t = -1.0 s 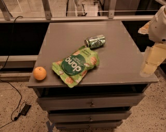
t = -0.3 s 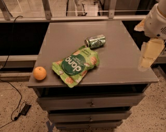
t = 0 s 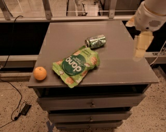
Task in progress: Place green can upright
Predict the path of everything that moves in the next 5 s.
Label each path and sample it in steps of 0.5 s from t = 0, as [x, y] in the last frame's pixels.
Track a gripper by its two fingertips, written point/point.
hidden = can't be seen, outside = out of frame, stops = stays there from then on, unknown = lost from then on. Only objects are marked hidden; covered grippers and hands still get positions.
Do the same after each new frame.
green soda can: [95, 42] [95, 42] [95, 42] [95, 42] [95, 42] [95, 42] [94, 41] [94, 40] [96, 37] [100, 29] [103, 22]
robot gripper: [136, 60]/[127, 25] [118, 49]/[107, 20] [105, 46]/[93, 20] [94, 47]/[83, 22] [92, 50]/[80, 28] [94, 50]/[85, 32] [94, 48]/[89, 37] [93, 46]/[90, 35] [95, 42]/[92, 31] [97, 34]/[95, 24] [100, 25]/[101, 15]

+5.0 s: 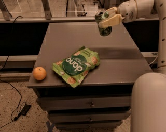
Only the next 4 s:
green soda can: [103, 22] [111, 23] [117, 29] [114, 33] [113, 36] [115, 37] [119, 39] [124, 41] [127, 45]
robot gripper: [100, 25]/[101, 15] [107, 24]/[108, 16] [112, 28]/[114, 21] [110, 33]/[111, 25] [110, 35]/[111, 28] [112, 38]/[114, 30] [116, 40]/[117, 31] [122, 44]/[124, 33] [128, 50]/[129, 33]

